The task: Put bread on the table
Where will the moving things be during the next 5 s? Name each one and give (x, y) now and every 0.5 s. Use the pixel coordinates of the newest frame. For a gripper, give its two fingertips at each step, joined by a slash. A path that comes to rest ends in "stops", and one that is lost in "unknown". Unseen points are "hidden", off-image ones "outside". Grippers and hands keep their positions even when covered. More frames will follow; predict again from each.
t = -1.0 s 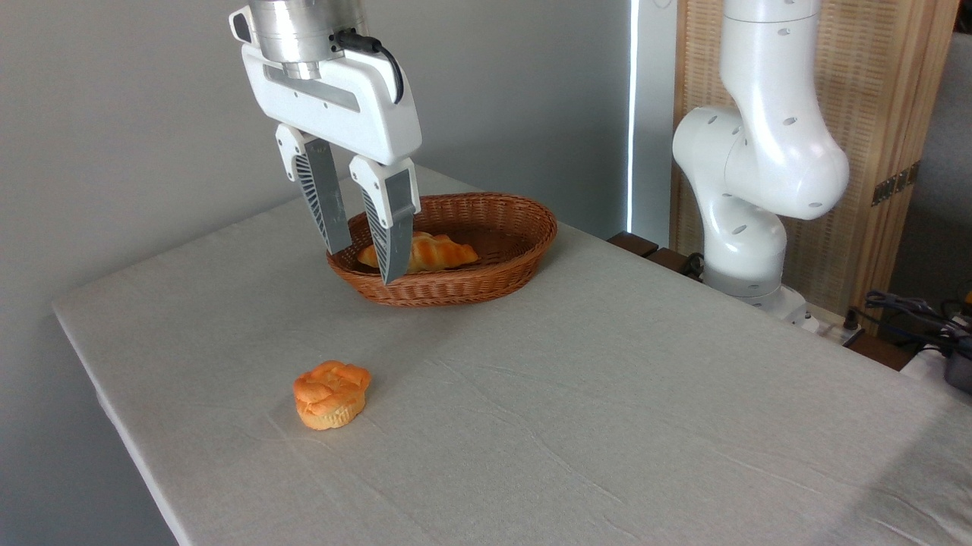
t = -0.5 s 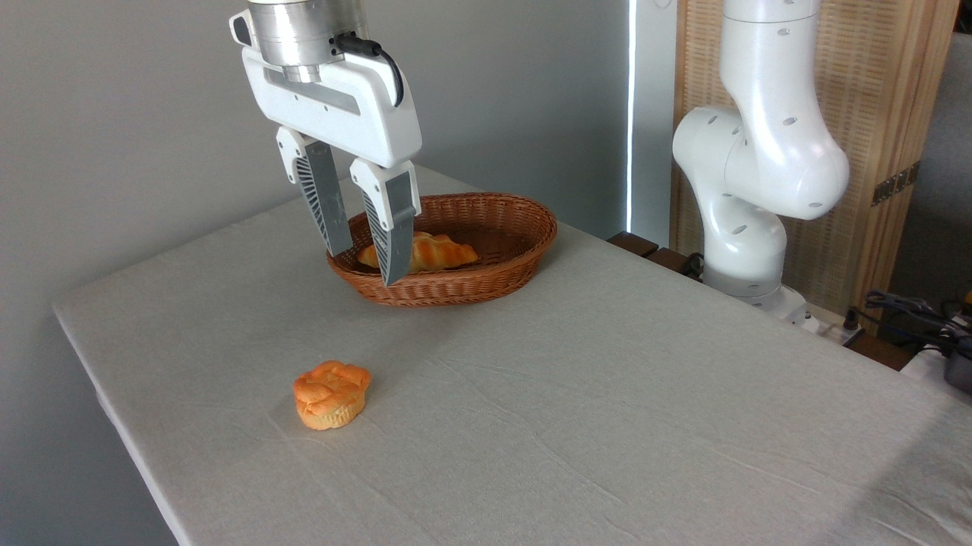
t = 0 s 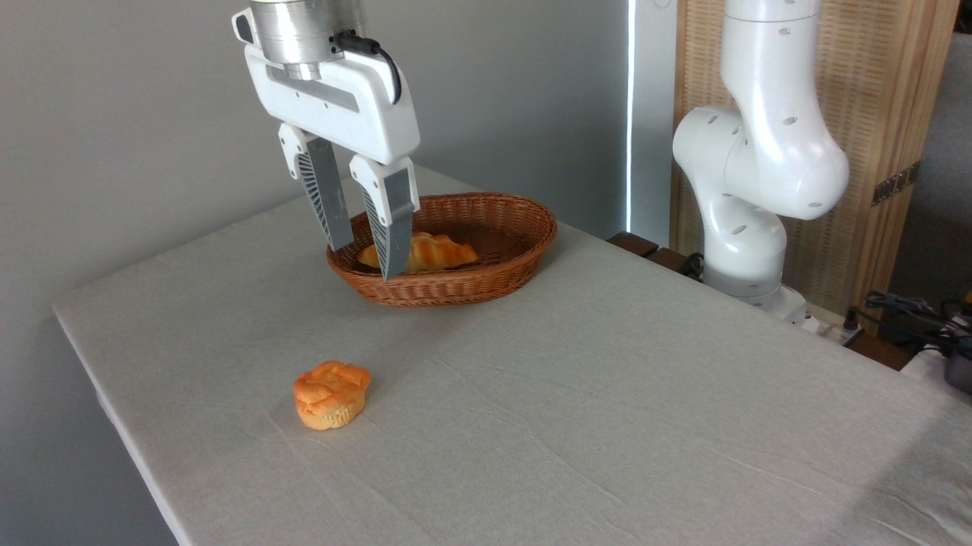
long braided bread loaf: (418, 255) (418, 255) (418, 255) (418, 255) (416, 253) (407, 235) (397, 242) (419, 358) (451, 388) stops
robot gripper: (339, 250)/(389, 279) (377, 174)/(407, 206) (399, 217)/(415, 250) (408, 239)/(418, 263) (412, 250)/(418, 266) (404, 231)/(409, 243) (395, 236)/(402, 249) (419, 348)/(429, 365) (447, 378)/(461, 398) (440, 367)/(464, 399) (407, 327)/(449, 367)

